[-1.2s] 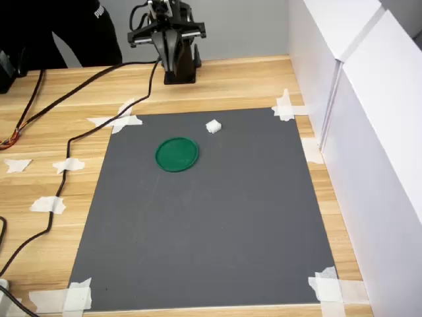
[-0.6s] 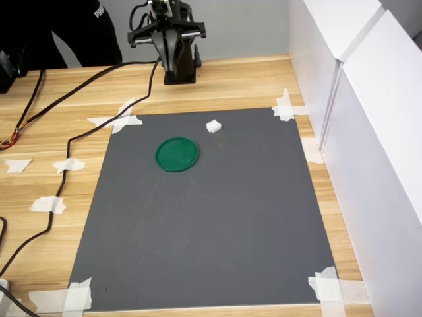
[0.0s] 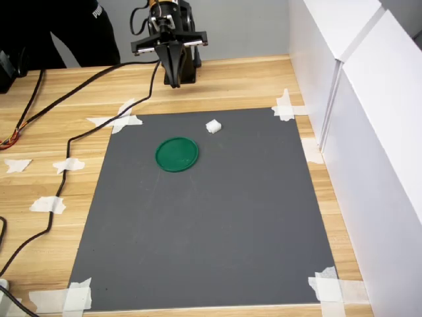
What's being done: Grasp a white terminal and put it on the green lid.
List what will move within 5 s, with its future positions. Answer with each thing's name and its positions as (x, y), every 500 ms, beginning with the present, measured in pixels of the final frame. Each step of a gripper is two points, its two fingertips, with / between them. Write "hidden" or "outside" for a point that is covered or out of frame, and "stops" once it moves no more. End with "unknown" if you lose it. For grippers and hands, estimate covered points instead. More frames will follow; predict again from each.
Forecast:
gripper: (176, 86)/(176, 86) (179, 86)/(179, 86) (183, 79)/(183, 79) (190, 70)/(183, 75) (209, 65)/(190, 87) (217, 84)/(200, 107) (229, 84)/(216, 106) (219, 98)/(204, 118) (218, 108)/(205, 128) (220, 114)/(207, 136) (220, 116)/(207, 136)

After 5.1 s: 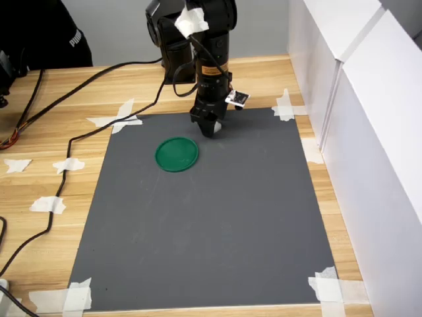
white terminal: (214, 126) (214, 126) (210, 114) (210, 100) (154, 112) (152, 135) (160, 140) (168, 145) (171, 148) stops
gripper: (220, 116)/(207, 135) (217, 120)/(209, 133) (213, 111)/(205, 122) (213, 96)/(203, 107) (164, 108)/(148, 118) (161, 132)/(146, 142) (175, 139)/(163, 150) (176, 144)/(164, 155) (180, 137)/(161, 155) (181, 107)/(159, 116) (160, 41)/(159, 41)

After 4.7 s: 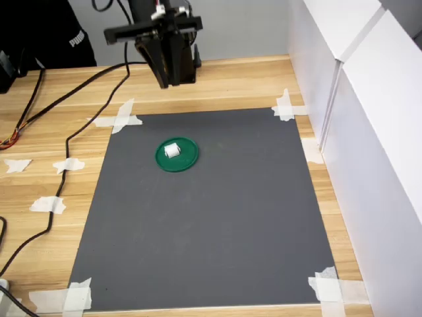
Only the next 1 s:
gripper: (175, 85)/(166, 88) (158, 31)/(158, 31) (170, 51)/(170, 51)

